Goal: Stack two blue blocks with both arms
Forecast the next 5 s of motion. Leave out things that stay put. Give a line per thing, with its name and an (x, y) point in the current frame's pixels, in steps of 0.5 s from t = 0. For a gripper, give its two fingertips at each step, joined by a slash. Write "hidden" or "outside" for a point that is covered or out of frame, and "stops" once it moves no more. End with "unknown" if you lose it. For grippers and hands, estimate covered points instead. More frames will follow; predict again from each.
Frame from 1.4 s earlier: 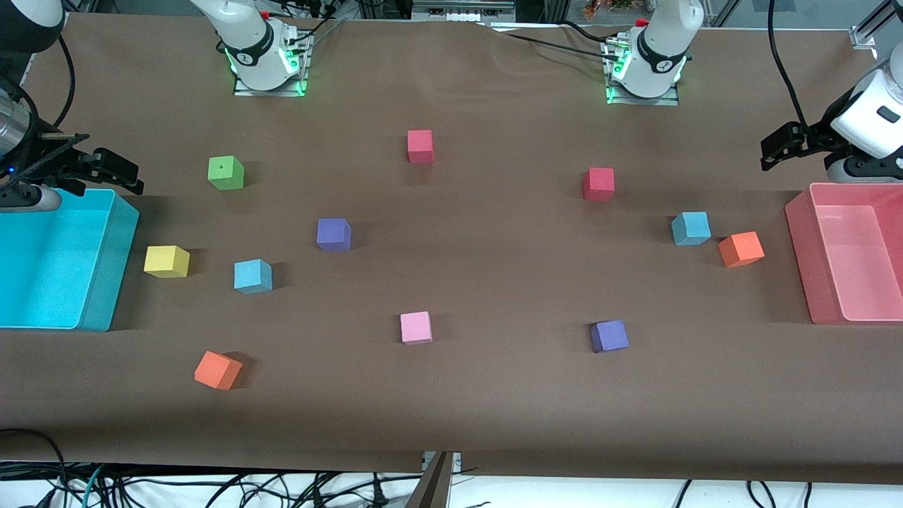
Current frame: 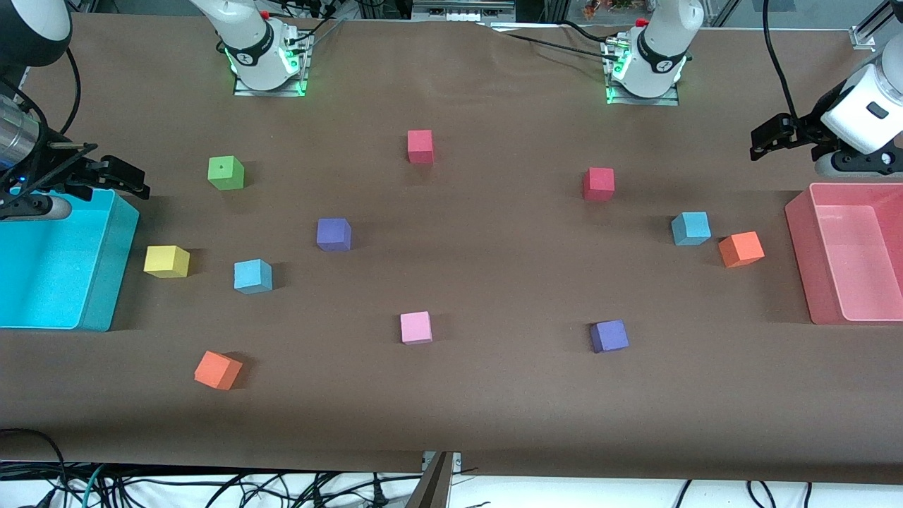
light blue block: (253, 277) (253, 277) (253, 277) (253, 277) (253, 277) (253, 277) (253, 279) (280, 261) (375, 247) hidden (415, 244)
robot's left gripper: (754, 155)/(811, 155) (750, 152)/(806, 152) (748, 150)/(804, 151) (748, 150)/(804, 151) (745, 152)/(800, 153) (738, 157)/(792, 158) (737, 157)/(791, 158) (741, 164)/(795, 164) (756, 166)/(809, 166) (755, 198)/(804, 198) (719, 228)/(760, 227)
robot's right gripper: (93, 196)/(145, 195) (98, 200)/(150, 198) (133, 224)/(180, 222) (198, 275)/(239, 271) (230, 282)/(267, 278) (234, 278)/(270, 272) (239, 281)/(262, 277) (263, 263)/(288, 262) (366, 238)/(389, 239) (403, 239)/(425, 240) (399, 245)/(436, 245)

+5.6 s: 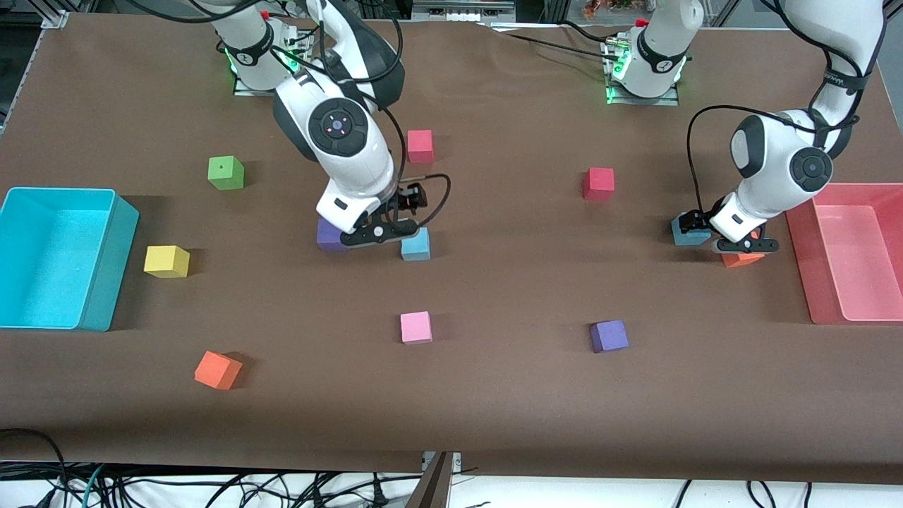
light blue block: (691, 229) (691, 229) (692, 231) (653, 226) (583, 216) (503, 223) (449, 228) (416, 236) hidden hidden hidden
robot's left gripper: (683, 230)/(719, 230) (675, 226)/(708, 226) (681, 229)/(702, 230) (661, 216)/(685, 217) (575, 205)/(599, 203) (490, 215)/(513, 212) (439, 221)/(461, 218) (414, 237)/(435, 234) (402, 234)/(423, 232) (401, 232)/(422, 230) (393, 232)/(431, 228)
robot's right gripper: (367, 218)/(411, 211) (359, 218)/(394, 194) (363, 234)/(388, 205) (371, 239)/(389, 206) (383, 249)/(401, 218) stops

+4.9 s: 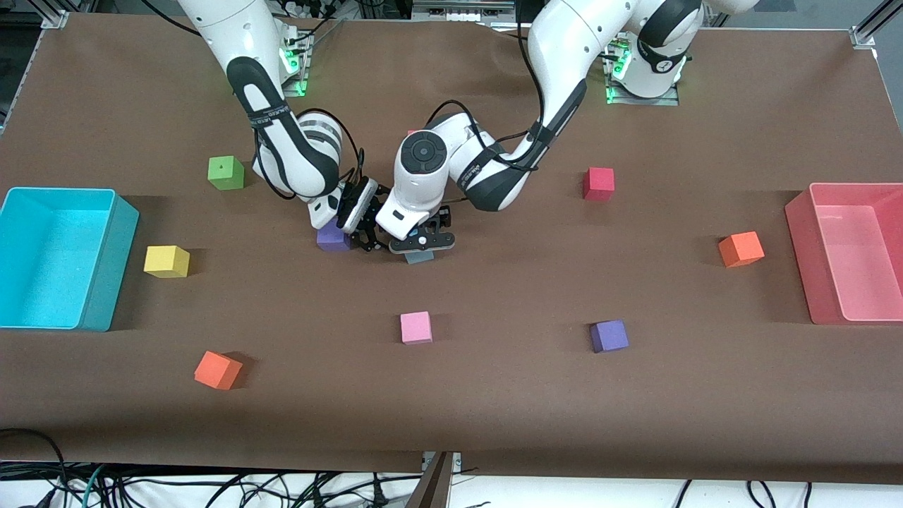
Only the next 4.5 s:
robot's left gripper: (394, 232)/(431, 228) (402, 248)/(442, 242) (504, 246)/(549, 235) (664, 185)/(716, 178) (742, 165)/(795, 160) (745, 163)/(799, 159) (753, 162)/(807, 156) (752, 158)/(807, 153) (746, 163)/(801, 158) (750, 166)/(805, 160)
robot's right gripper: (390, 247)/(407, 215) (390, 247)/(407, 215) (386, 248)/(404, 216) (379, 238)/(399, 207) (376, 236)/(399, 205) (352, 233)/(370, 200) (264, 213)/(278, 176) (175, 195)/(214, 172) (155, 215)/(207, 212) (103, 188)/(154, 190)

